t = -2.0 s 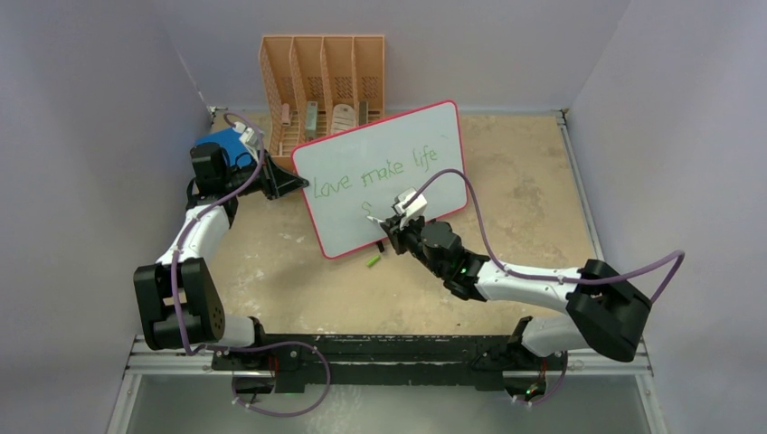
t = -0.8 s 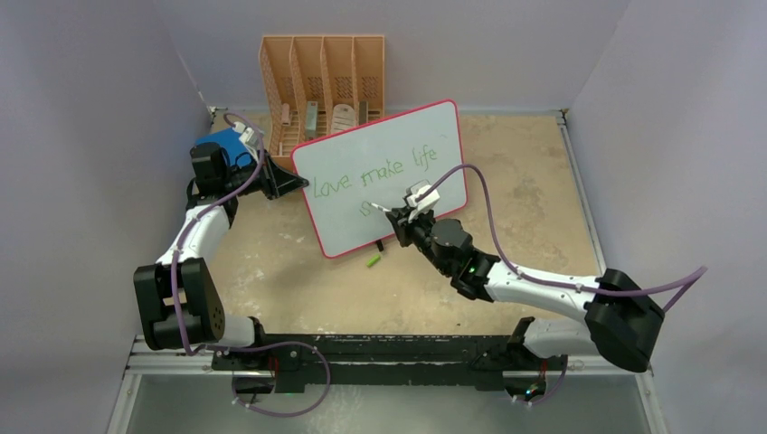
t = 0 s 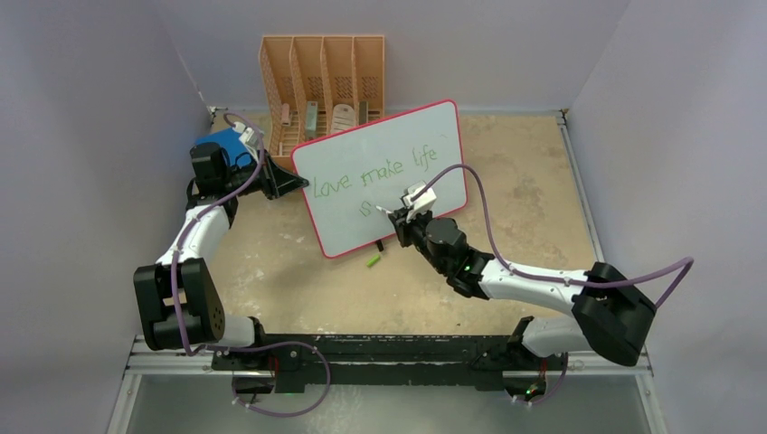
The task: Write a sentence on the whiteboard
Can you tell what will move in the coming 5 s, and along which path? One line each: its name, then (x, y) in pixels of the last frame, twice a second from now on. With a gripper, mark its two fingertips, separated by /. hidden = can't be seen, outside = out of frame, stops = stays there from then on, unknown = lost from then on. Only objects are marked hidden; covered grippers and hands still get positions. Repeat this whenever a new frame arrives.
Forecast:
white marker pen: (388, 213) (386, 211) (386, 211) (389, 216) (391, 213) (393, 207) (395, 209) (398, 211) (399, 204) stops
robot's right gripper: (390, 212)/(393, 211) (389, 208)/(391, 207) (388, 208)/(391, 207) (394, 217)/(396, 215) (395, 213)/(397, 211) (396, 205)/(398, 203) (400, 210)/(402, 209) (401, 211)/(403, 210) (403, 203)/(405, 201) stops

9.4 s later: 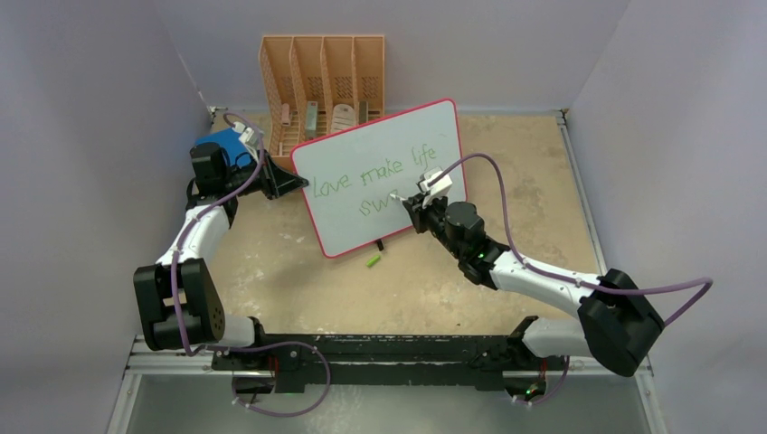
white marker pen: (401, 200) (403, 203) (404, 206) (410, 209) (417, 206) (418, 200) (418, 200) (418, 199) (421, 196) stops
robot's right gripper: (405, 199)/(407, 198) (405, 200)/(408, 199) (407, 204)/(409, 202) (413, 207)/(415, 205) (420, 205)/(422, 203) (422, 199)/(424, 198) (421, 198)/(423, 197) (421, 198)/(424, 197) (426, 195)/(428, 194) stops

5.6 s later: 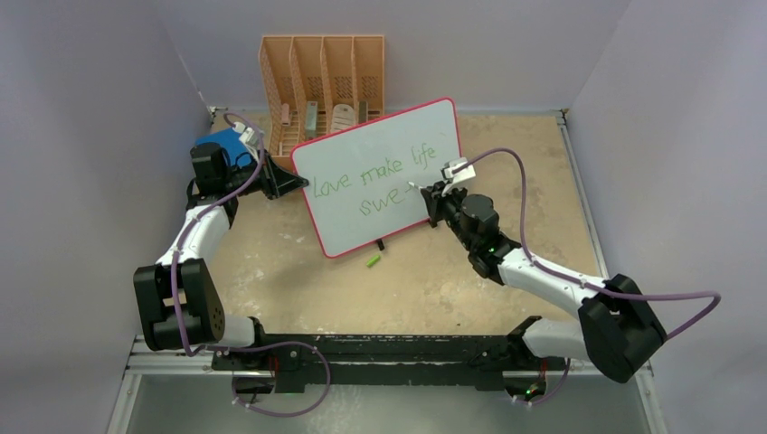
white marker pen: (419, 189) (419, 189) (418, 194) (416, 199) (418, 200) (423, 200) (430, 197) (432, 195) (432, 194) (434, 192) (436, 189)
robot's right gripper: (423, 188)/(425, 187) (422, 188)/(424, 187) (418, 191)/(421, 190) (420, 198)/(423, 197) (423, 200)/(426, 199) (429, 198)/(431, 198) (436, 196)/(438, 196) (435, 194)/(437, 194) (435, 193)/(437, 192) (438, 190)/(441, 190) (441, 188)/(443, 187)

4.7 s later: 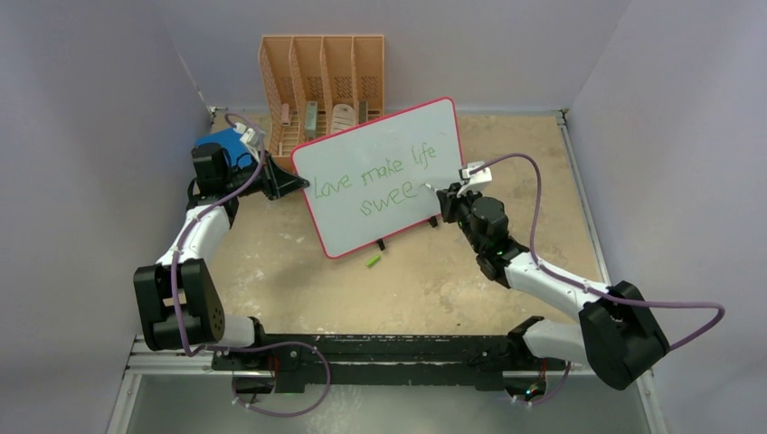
white marker pen: (436, 191) (435, 188) (433, 185) (432, 186) (433, 192) (435, 196) (438, 197) (441, 194) (442, 187) (445, 186) (450, 183)
robot's left gripper: (307, 180)/(308, 181) (307, 180)/(308, 181) (307, 180)/(307, 181) (307, 180)/(307, 181) (307, 180)/(307, 181) (307, 180)/(307, 181) (307, 180)/(307, 181) (307, 180)/(307, 181) (304, 178)/(308, 181) (288, 169)/(303, 175) (276, 178)/(302, 181)
robot's right gripper: (440, 189)/(443, 189) (440, 186)/(442, 185) (437, 183)/(439, 182) (436, 184)/(438, 184) (437, 190)/(440, 189) (438, 194)/(441, 193) (440, 195)/(443, 195) (443, 194)/(446, 193) (446, 187)/(448, 186) (450, 186)/(453, 185) (458, 184)/(460, 183)

